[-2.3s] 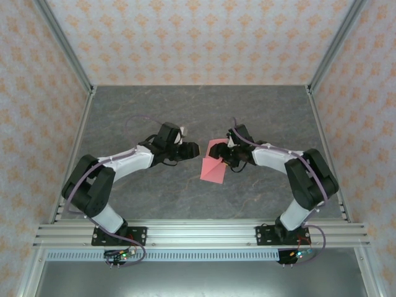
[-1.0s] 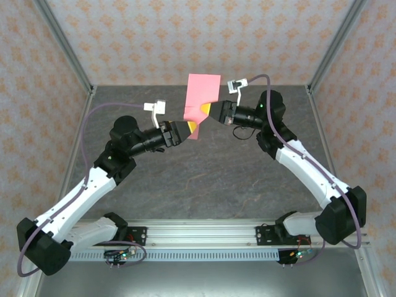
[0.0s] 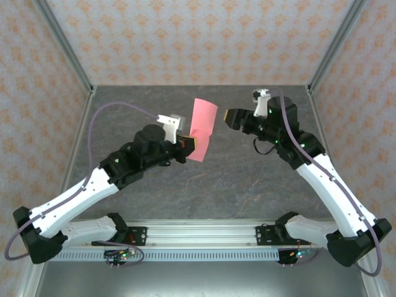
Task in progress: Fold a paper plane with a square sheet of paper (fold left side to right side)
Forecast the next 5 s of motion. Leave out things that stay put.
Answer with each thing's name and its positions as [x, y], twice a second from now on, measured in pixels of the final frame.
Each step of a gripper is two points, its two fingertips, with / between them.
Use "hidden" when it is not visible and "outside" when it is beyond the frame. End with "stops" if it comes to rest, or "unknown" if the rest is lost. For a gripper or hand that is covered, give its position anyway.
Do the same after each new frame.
pink sheet of paper: [202, 129] [188, 145] [188, 162] [192, 168] stops
robot's left gripper: [195, 139]/[195, 139] [185, 154]/[185, 154] [195, 165]/[196, 165] [198, 174]/[201, 176] [196, 160]/[209, 165] [178, 167]/[189, 163] [181, 165]/[189, 161] [182, 165]/[190, 160] [173, 161]/[182, 156] [179, 155]/[184, 152] [195, 154]/[198, 153]
robot's right gripper: [226, 114]/[239, 115] [271, 124]/[296, 131] [281, 128]/[308, 137] [278, 131]/[305, 139] [248, 138]/[272, 142] [215, 161]/[234, 160] [195, 200]/[211, 183] [185, 199]/[196, 181] [190, 188]/[191, 188] stops

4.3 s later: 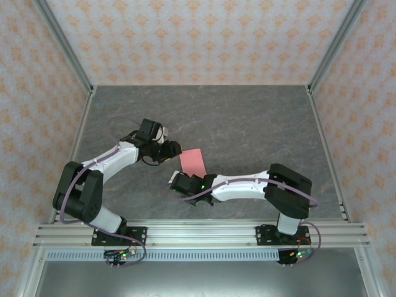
robot's left gripper: [173, 157]/[181, 153] [192, 152]/[195, 150] [195, 156]/[198, 155] stops
robot's right gripper: [191, 187]/[191, 187] [191, 186]/[191, 186] [191, 186]/[191, 185] [195, 176]/[196, 176] [199, 173]/[199, 173] stops

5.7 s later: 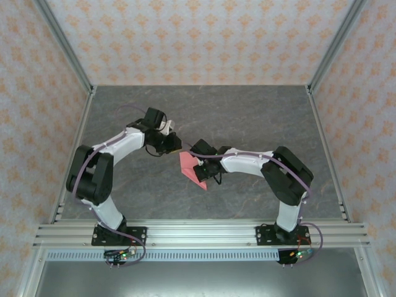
robot's left gripper: [180, 149]/[182, 149] [189, 163]/[190, 162] [192, 168]/[193, 167] [189, 174]/[190, 173] [189, 175]/[190, 174] [189, 174]/[190, 174] [189, 174]/[190, 174] [189, 174]/[190, 174] [189, 174]/[190, 174] [190, 169]/[191, 168] [196, 178]/[197, 178]
robot's right gripper: [202, 174]/[202, 174] [202, 174]/[202, 174] [201, 174]/[202, 174] [201, 174]/[201, 174] [200, 174]/[201, 173] [196, 175]/[201, 174] [196, 182]/[200, 183] [196, 185]/[200, 185] [198, 186]/[201, 187] stops

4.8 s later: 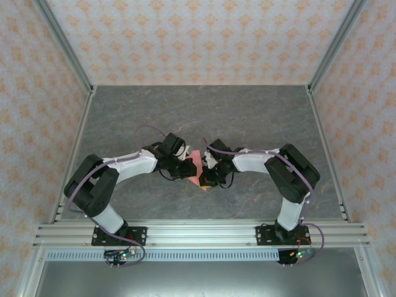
robot's left gripper: [195, 175]/[197, 175] [195, 180]/[196, 180] [193, 181]/[194, 181] [183, 174]/[184, 173] [173, 167]/[174, 167] [192, 176]/[193, 176] stops

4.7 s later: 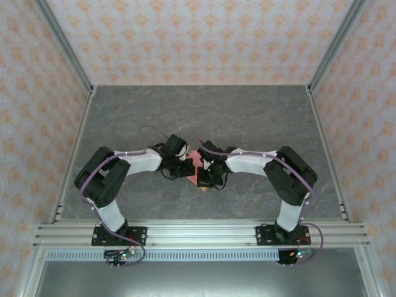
robot's left gripper: [193, 174]/[193, 174] [193, 174]/[193, 174] [193, 174]/[193, 174] [193, 174]/[193, 174] [188, 166]/[189, 165] [196, 180]/[197, 180] [194, 181]/[194, 180] [182, 173]/[183, 173] [170, 165]/[176, 164] [177, 168]/[185, 164] [185, 160]/[190, 157]
robot's right gripper: [200, 187]/[200, 187] [207, 190]/[207, 190] [206, 186]/[206, 186] [203, 186]/[204, 186] [204, 186]/[204, 186] [204, 186]/[204, 186] [204, 186]/[204, 186] [204, 186]/[204, 186] [204, 178]/[207, 178] [197, 175]/[207, 171] [196, 182]/[205, 176]

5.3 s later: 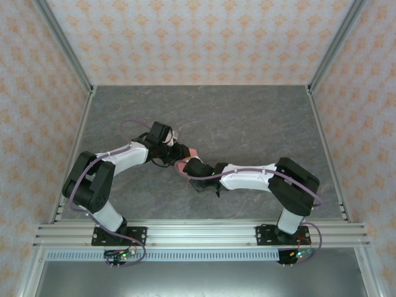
robot's left gripper: [185, 159]/[190, 157] [183, 162]/[188, 158] [169, 156]/[179, 150] [167, 167]/[174, 163] [182, 171]/[188, 168] [186, 169]/[191, 165] stops
robot's right gripper: [197, 182]/[204, 176] [200, 180]/[202, 178] [199, 180]/[200, 179] [198, 180]/[199, 180] [199, 180]/[200, 180] [198, 180]/[199, 180] [198, 180]/[200, 180] [196, 180]/[200, 179] [199, 161]/[204, 161] [197, 165]/[200, 166] [198, 167]/[198, 167]

